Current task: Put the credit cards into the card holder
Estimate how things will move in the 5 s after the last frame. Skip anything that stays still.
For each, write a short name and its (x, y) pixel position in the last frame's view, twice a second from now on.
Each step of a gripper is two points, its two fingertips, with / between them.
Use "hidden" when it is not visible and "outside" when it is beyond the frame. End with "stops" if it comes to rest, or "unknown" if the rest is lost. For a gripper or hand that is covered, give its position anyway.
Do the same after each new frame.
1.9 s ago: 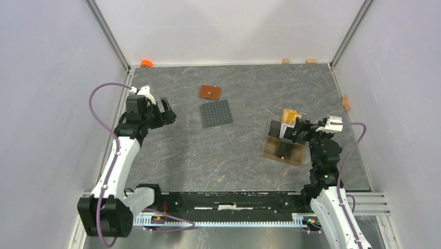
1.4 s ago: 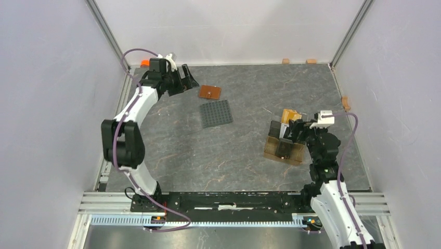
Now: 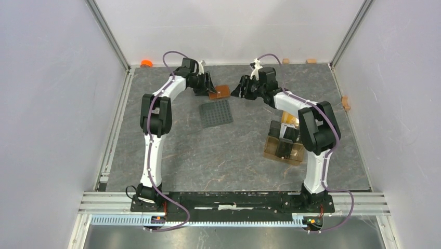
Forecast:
brown leather card holder: (219, 91) (220, 91) (222, 91) (222, 89) (225, 90) (231, 84) (232, 117) (228, 152) (226, 158) (223, 158) (224, 163)
robot's left gripper: (210, 95)/(216, 93) (211, 94)/(214, 93) (213, 94)/(214, 94) (214, 94)/(214, 94) (217, 94)/(218, 94) (207, 66)/(217, 64) (216, 117)/(225, 119) (215, 153)/(221, 158) (221, 156)/(222, 156) (219, 155)/(219, 155) (221, 161)/(221, 161)
robot's right gripper: (233, 94)/(240, 95) (233, 87)/(238, 88) (229, 89)/(232, 90) (228, 85)/(228, 85) (225, 91)/(225, 91) (232, 70)/(232, 70) (230, 128)/(230, 128) (229, 155)/(229, 155) (226, 161)/(226, 160) (242, 143)/(245, 133) (238, 172)/(237, 164)

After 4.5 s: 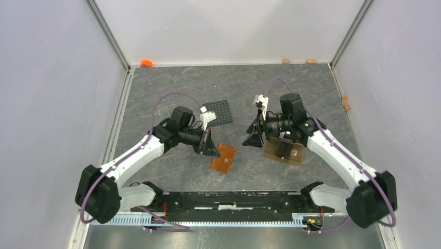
brown leather card holder: (223, 158) (224, 163) (225, 165) (225, 167) (225, 167) (218, 169) (215, 166) (215, 165) (217, 164) stops
robot's left gripper: (220, 155)/(220, 155) (221, 161)/(221, 161) (223, 162)/(223, 162) (223, 163)/(223, 163) (222, 164)/(222, 164) (214, 167)/(214, 167) (211, 164)/(211, 164) (210, 163)/(210, 163) (201, 164)/(212, 161) (206, 159)/(217, 157) (208, 160)/(219, 157)
robot's right gripper: (243, 143)/(246, 133) (237, 173)/(236, 165) (234, 172)/(233, 166) (231, 173)/(231, 172) (231, 178)/(231, 178) (229, 167)/(233, 158) (224, 171)/(231, 167) (218, 163)/(223, 160) (226, 156)/(226, 156) stops

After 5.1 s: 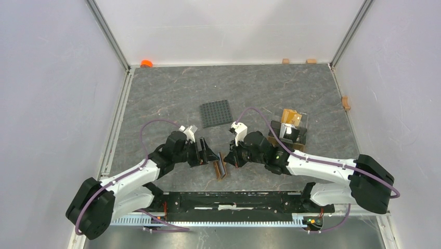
robot's left gripper: (209, 161)/(219, 158) (209, 163)/(217, 161) (208, 165)/(218, 162) (209, 165)/(214, 164) (207, 167)/(208, 167) stops
robot's right gripper: (225, 159)/(225, 159) (225, 159)/(225, 159) (224, 160)/(224, 160) (227, 159)/(227, 159) (239, 159)/(239, 159) (230, 157)/(239, 151) (213, 169)/(221, 160) (210, 171)/(216, 165) (210, 174)/(216, 168) (212, 171)/(216, 168) (220, 169)/(221, 168)

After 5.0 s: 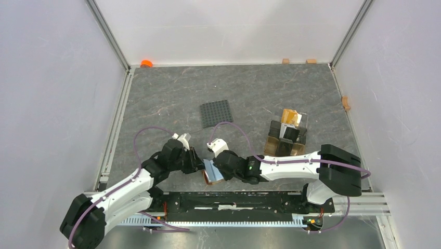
brown leather card holder: (216, 171) (220, 169) (217, 170) (213, 171) (212, 171) (213, 170) (217, 159) (219, 151) (216, 155) stops
robot's left gripper: (205, 167)/(207, 167) (196, 163)/(206, 160) (200, 165)/(213, 162) (200, 169)/(211, 165) (200, 171)/(208, 167) (202, 172)/(202, 172) (207, 160)/(207, 160) (210, 147)/(210, 147) (207, 149)/(207, 149) stops
robot's right gripper: (221, 169)/(222, 168) (225, 169)/(225, 169) (219, 167)/(219, 167) (217, 168)/(217, 168) (219, 168)/(219, 168) (223, 166)/(223, 166) (234, 156)/(235, 155) (262, 125)/(279, 121) (294, 115)/(312, 112) (298, 115)/(316, 113) (297, 122)/(311, 126)

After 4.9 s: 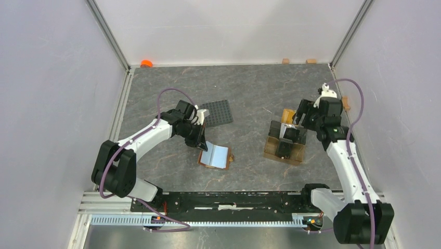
clear three-compartment card tray: (287, 137) (287, 137) (287, 137) (285, 129) (280, 120) stops
black credit card: (284, 149) (284, 149) (284, 149) (287, 141) (287, 129) (287, 127) (287, 127) (287, 127) (289, 125) (294, 123) (296, 118)
robot's right gripper: (295, 117)/(311, 121) (302, 133)/(310, 135) (306, 136)/(307, 136) (302, 123)/(302, 123) (289, 107)/(289, 107) (284, 103)/(294, 96) (286, 98)/(301, 99) (293, 128)/(305, 132) (298, 129)/(300, 130) (306, 119)/(306, 119) (306, 108)/(320, 108)

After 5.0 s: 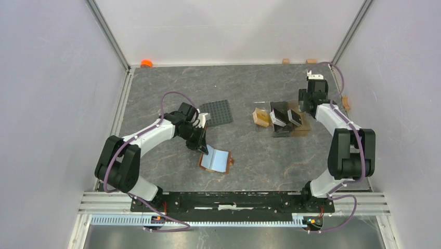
brown leather card holder: (216, 160) (216, 160) (216, 160) (216, 160) (216, 160) (216, 160) (216, 160) (225, 163) (230, 168) stops
black credit card: (296, 118) (296, 118) hidden hidden (288, 118) (288, 118) (285, 114) (277, 99) (245, 157) (239, 166) (237, 170)
robot's left gripper: (207, 153)/(207, 153) (208, 154)/(208, 154) (208, 154)/(208, 154) (208, 154)/(208, 154) (208, 154)/(208, 154) (208, 154)/(208, 154) (209, 154)/(209, 154) (216, 158)/(216, 158) (220, 164)/(220, 164) (213, 165)/(218, 164) (213, 167)/(214, 167)
robot's right gripper: (306, 108)/(320, 108) (285, 111)/(301, 111) (281, 117)/(295, 116) (279, 117)/(291, 116) (278, 116)/(286, 115) (280, 114)/(284, 113) (285, 109)/(285, 109) (281, 95)/(281, 95) (246, 155)/(246, 155) (243, 163)/(243, 163) (241, 167)/(241, 167)

